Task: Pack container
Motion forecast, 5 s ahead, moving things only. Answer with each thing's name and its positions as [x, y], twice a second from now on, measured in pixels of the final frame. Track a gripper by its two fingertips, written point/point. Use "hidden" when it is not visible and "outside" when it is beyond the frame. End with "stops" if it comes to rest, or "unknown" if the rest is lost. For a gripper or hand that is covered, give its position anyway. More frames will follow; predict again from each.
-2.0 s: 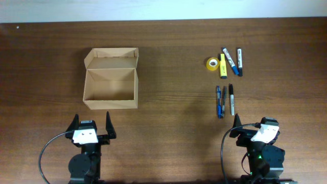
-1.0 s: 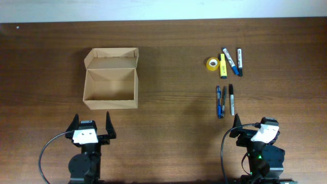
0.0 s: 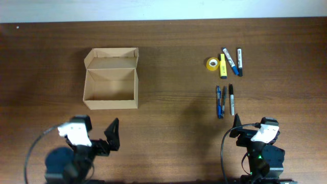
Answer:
open cardboard box: [111, 78] [111, 78] [111, 78] [109, 79] [113, 61] [147, 56] [158, 63] [161, 68] stops
robot's left gripper: [89, 119]/[116, 118] [103, 85]/[130, 81] [123, 81]/[140, 78] [133, 92]/[138, 91] [138, 74]/[139, 74] [180, 71]/[180, 71] [184, 79]/[184, 79] [178, 73]/[194, 73] [165, 38]/[184, 38] [77, 28]/[106, 22] [30, 35]/[59, 22]
robot's right gripper: [237, 115]/[264, 119] [237, 115]/[263, 119] [237, 115]/[263, 119] [237, 115]/[263, 119] [237, 115]/[263, 119] [237, 115]/[263, 119] [237, 115]/[263, 119] [237, 115]/[263, 119] [237, 115]/[263, 119] [231, 116]/[257, 117] [234, 101]/[262, 99]

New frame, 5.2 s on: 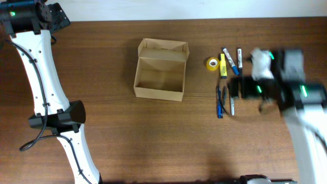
yellow tape roll: [213, 64] [213, 64] [213, 64] [213, 64] [213, 64] [213, 64] [213, 64] [213, 67] [214, 69] [213, 56] hidden
robot's right gripper: [227, 84]/[255, 80] [200, 53]/[223, 49] [202, 58]/[216, 57] [207, 69]/[219, 69] [207, 52]/[219, 52] [201, 60]/[213, 60] [200, 65]/[211, 64] [203, 67]/[212, 67] [210, 69]/[211, 69] [210, 56]/[210, 56] [185, 44]/[185, 44]

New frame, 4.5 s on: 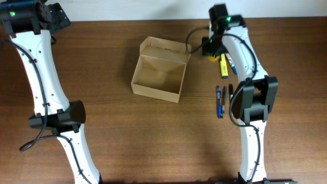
yellow tape roll: [213, 55] hidden hidden hidden [161, 83] stops
yellow highlighter: [224, 66] [224, 66] [224, 66] [224, 66] [224, 66] [224, 66] [224, 66] [224, 66] [222, 65] [193, 41] [158, 56]
white marker with blue cap: [230, 61] [230, 61] [230, 61] [230, 61] [230, 61] [230, 61] [231, 61] [232, 62] [248, 65] [251, 64] [249, 62]
white marker with black cap: hidden hidden [240, 62] [240, 62] [240, 62] [240, 62] [240, 62] [240, 62] hidden [258, 72] [261, 74]
robot's right gripper: [210, 53]/[210, 53] [180, 47]/[180, 47] [148, 68]/[148, 68] [158, 85]/[160, 83] [158, 60]/[168, 53] [224, 37]/[237, 37] [221, 64]/[233, 65] [218, 73]/[229, 73] [222, 74]/[223, 74] [200, 41]/[201, 41] [153, 67]/[153, 66]

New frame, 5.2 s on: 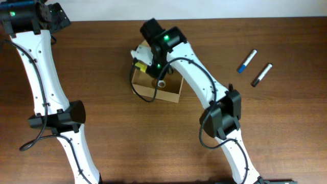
yellow highlighter: [148, 70] [154, 80] stops
white marker with blue cap: [247, 61] [250, 63] [249, 62] [249, 62] [250, 62] [249, 62] [249, 62] [252, 64] [244, 59] [203, 41] [167, 51]
robot's right gripper: [155, 74]/[155, 73] [163, 88]/[164, 86] [158, 70]/[166, 60] [231, 29]/[243, 30] [240, 55]/[248, 60] [247, 58]/[254, 64] [251, 61]/[258, 68] [248, 66]/[253, 70] [244, 66]/[244, 66] [203, 33]/[204, 33] [164, 56]/[164, 56]

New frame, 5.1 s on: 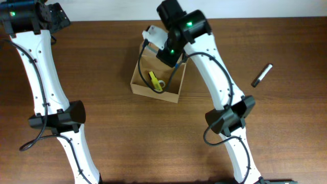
white marker with blue cap: [162, 57] [162, 75] [168, 81] stops
white marker with black cap: [262, 75] [262, 75] [262, 75] [262, 75] [262, 75] [262, 75] [262, 75] [262, 75] [250, 54] [183, 37] [157, 67]
robot's right gripper: [164, 60]/[164, 60] [165, 77]/[165, 77] [156, 79]/[161, 73] [199, 29]/[211, 30] [258, 58]/[265, 63] [255, 71]/[262, 77] [254, 75]/[262, 81] [257, 81]/[258, 82] [249, 71]/[249, 71] [186, 48]/[186, 48] [165, 70]/[165, 70]

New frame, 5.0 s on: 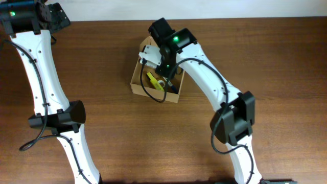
white marker with black cap: [157, 67] [157, 77] [158, 76] [158, 76] [157, 76] [157, 76] [157, 76] [157, 76] [157, 76] hidden hidden
blue ballpoint pen: hidden [219, 102] [219, 102] [219, 102] [219, 102] [219, 102] [218, 100] [216, 89] [198, 63] hidden hidden
robot's right gripper: [165, 70]/[165, 70] [164, 82]/[166, 80] [170, 71]/[174, 67] [221, 58]/[230, 55] [215, 89]/[225, 89] [213, 92]/[222, 92] [215, 94]/[220, 94] [214, 87]/[214, 87] [188, 55]/[188, 54] [149, 66]/[149, 66] [151, 89]/[154, 81]

